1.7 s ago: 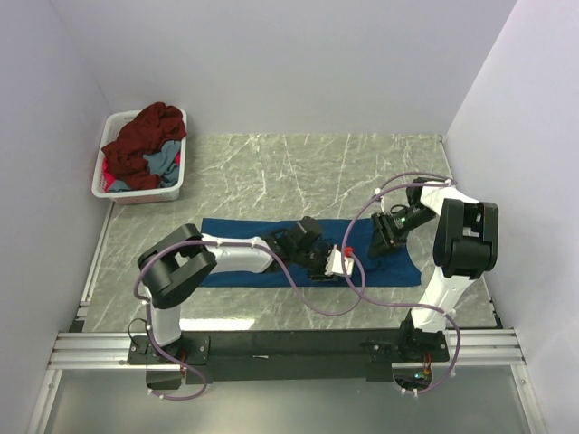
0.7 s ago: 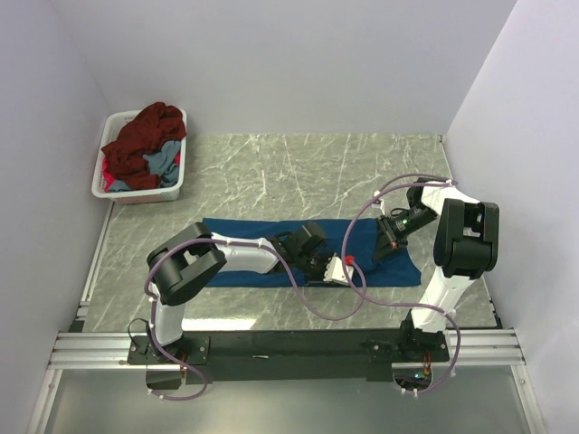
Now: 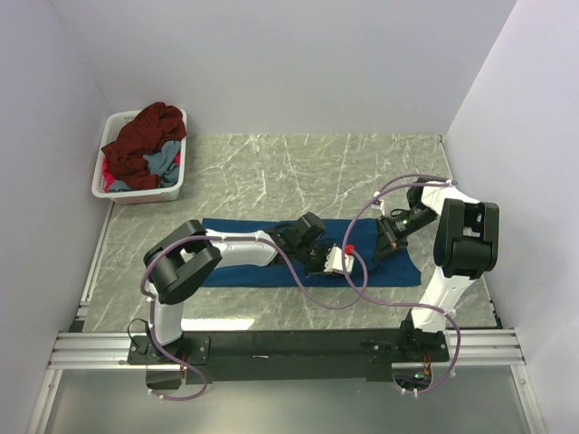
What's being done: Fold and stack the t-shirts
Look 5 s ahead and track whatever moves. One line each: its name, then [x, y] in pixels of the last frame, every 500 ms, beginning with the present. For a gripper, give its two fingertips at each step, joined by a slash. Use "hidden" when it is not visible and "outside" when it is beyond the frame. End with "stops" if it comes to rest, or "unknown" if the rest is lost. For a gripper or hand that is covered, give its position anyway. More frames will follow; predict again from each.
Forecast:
robot's left gripper: [334, 274]/[334, 274] [328, 247]/[328, 247] [326, 241]/[326, 241] [282, 220]/[286, 227] [213, 230]/[220, 232] [194, 222]/[205, 225] [189, 225]/[202, 228] [200, 248]/[206, 250] [202, 255]/[207, 257] stops
robot's right gripper: [373, 261]/[373, 261] [375, 242]/[375, 242] [376, 232]/[376, 232] [377, 224]/[382, 223] [379, 249]/[385, 247] [395, 227]/[407, 228] [392, 229]/[401, 232] [394, 229]/[394, 229] [389, 233]/[397, 237] [393, 239]/[393, 239] [400, 236]/[400, 236]

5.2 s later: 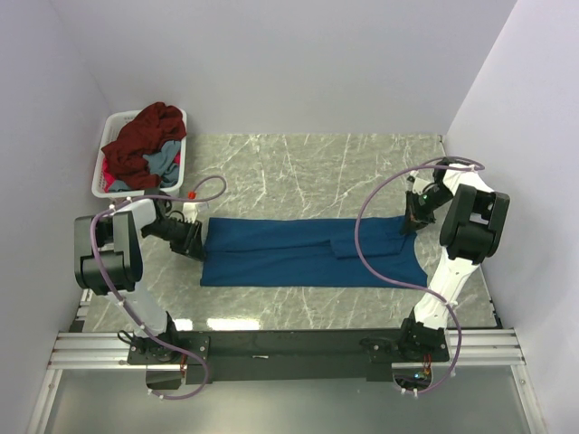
blue t-shirt with white cartoon print: [313, 252] [313, 252] [315, 253] [315, 253] [315, 253] [315, 253] [315, 253] [315, 253] [316, 242] [316, 236] [317, 234]
robot's left gripper: [203, 258]/[206, 259] [211, 252]/[214, 254] [213, 259]/[215, 260] [213, 259]/[216, 260] [204, 220]/[214, 224] [205, 216]/[217, 219] [208, 217]/[219, 220] [215, 220]/[215, 220] [211, 220]/[212, 220] [197, 204]/[208, 209] [222, 229]/[229, 238]
robot's right gripper: [402, 234]/[402, 234] [401, 235]/[401, 235] [404, 237]/[404, 237] [406, 234]/[407, 234] [405, 215]/[411, 216] [400, 212]/[412, 213] [402, 221]/[407, 221] [405, 219]/[405, 219] [397, 200]/[397, 200] [383, 167]/[395, 165] [389, 223]/[392, 223]

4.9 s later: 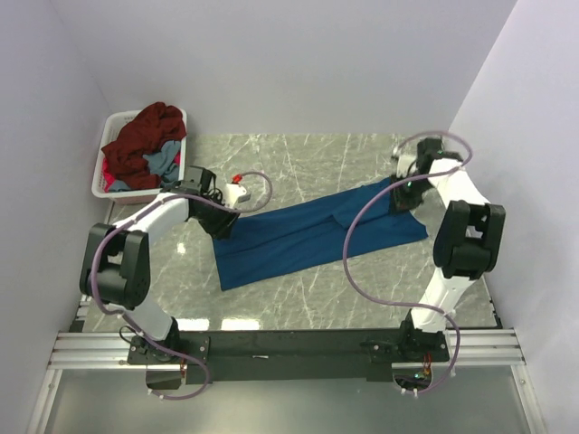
blue t-shirt with white cartoon print: [317, 234] [317, 234] [317, 232] [319, 232] [326, 237] [331, 245] [329, 244] [326, 242] [323, 241] [311, 230] [304, 223]
robot's left gripper: [222, 228]/[229, 237] [224, 234]/[228, 241] [247, 263]/[250, 273] [263, 258]/[265, 270] [285, 278]/[284, 288] [299, 294]/[298, 307] [266, 243]/[272, 252] [298, 184]/[305, 187] [329, 193]/[334, 193] [296, 182]/[300, 180] [270, 171]/[289, 171]
robot's right gripper: [389, 214]/[393, 214] [396, 223]/[396, 223] [388, 181]/[390, 180] [394, 165]/[399, 164] [398, 180]/[402, 180] [386, 197]/[386, 197] [366, 195]/[366, 195] [372, 178]/[373, 178] [402, 170]/[405, 170] [377, 171]/[385, 172] [363, 179]/[372, 180]

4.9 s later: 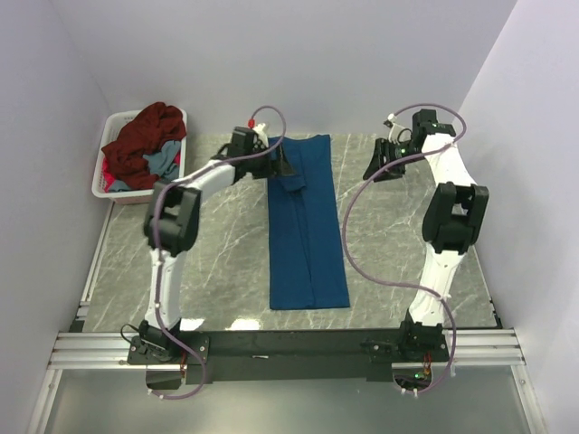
blue t-shirt with white cartoon print: [304, 223] [304, 223] [304, 223] [304, 223] [304, 223] [304, 223] [304, 224] [302, 226] [300, 217] [299, 205] [299, 199]
robot's left gripper: [275, 174]/[293, 172] [241, 208]/[251, 229] [265, 293]/[261, 312] [277, 296]/[273, 310] [278, 298]/[274, 309] [279, 297]/[275, 308] [279, 297]/[274, 309] [274, 306]/[274, 306] [270, 281]/[270, 281] [265, 238]/[265, 238] [270, 199]/[270, 202]
robot's right gripper: [363, 178]/[372, 180] [362, 231]/[368, 221] [351, 293]/[349, 279] [351, 306]/[346, 293] [350, 306]/[345, 296] [351, 309]/[345, 296] [348, 310]/[344, 302] [343, 303]/[343, 303] [336, 288]/[336, 288] [334, 230]/[334, 230] [330, 206]/[330, 201]

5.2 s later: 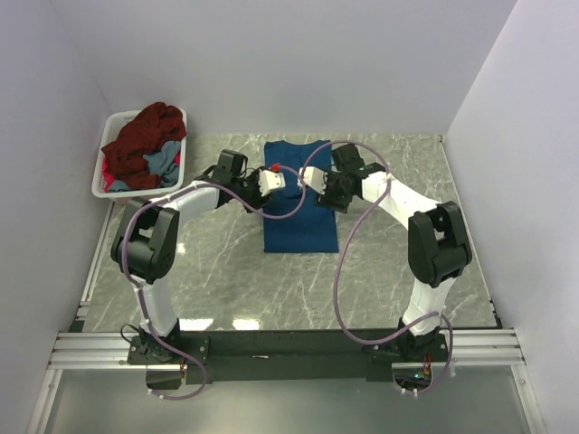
blue t-shirt with white cartoon print: [299, 197] [299, 197] [299, 198] [299, 198] [299, 200] [297, 218] [295, 247] [294, 245] [292, 258] [291, 263] [291, 263]
robot's left gripper: [265, 189]/[268, 205] [262, 223]/[264, 237] [267, 245]/[265, 262] [271, 246]/[270, 249] [268, 229]/[268, 229] [261, 294]/[261, 294] [260, 244]/[260, 244] [262, 227]/[262, 227] [257, 256]/[258, 262] [274, 234]/[274, 248] [286, 246]/[286, 256]
robot's right gripper: [333, 208]/[336, 190] [333, 240]/[333, 229] [335, 255]/[334, 242] [335, 247]/[335, 247] [335, 230]/[335, 230] [343, 290]/[343, 290] [339, 249]/[339, 249] [329, 233]/[329, 233] [330, 260]/[334, 253] [314, 217]/[315, 216] [303, 215]/[304, 215]

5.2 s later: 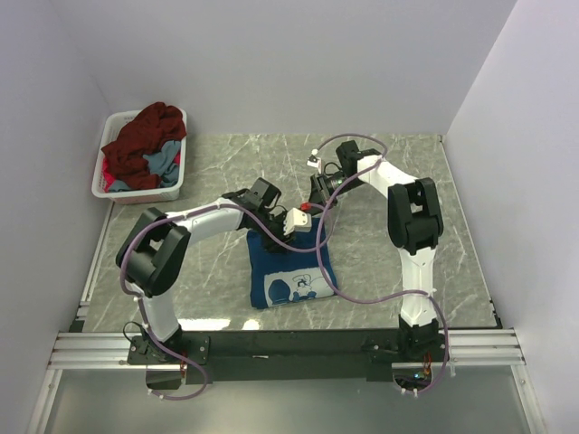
robot's left gripper: [288, 246]/[288, 254] [287, 253]/[287, 253] [288, 265]/[288, 265] [286, 251]/[286, 251] [288, 227]/[288, 227] [286, 229]/[286, 229] [289, 223]/[289, 223] [289, 218]/[289, 218] [289, 220]/[289, 221] [278, 202]/[281, 216] [251, 220]/[259, 224]
robot's right gripper: [303, 217]/[303, 217] [302, 218]/[302, 218] [279, 237]/[279, 237] [281, 248]/[281, 248] [283, 250]/[283, 250] [285, 237]/[285, 237] [287, 246]/[287, 246] [289, 246]/[289, 246] [298, 230]/[301, 229] [333, 201]/[340, 201] [325, 214]/[329, 215]

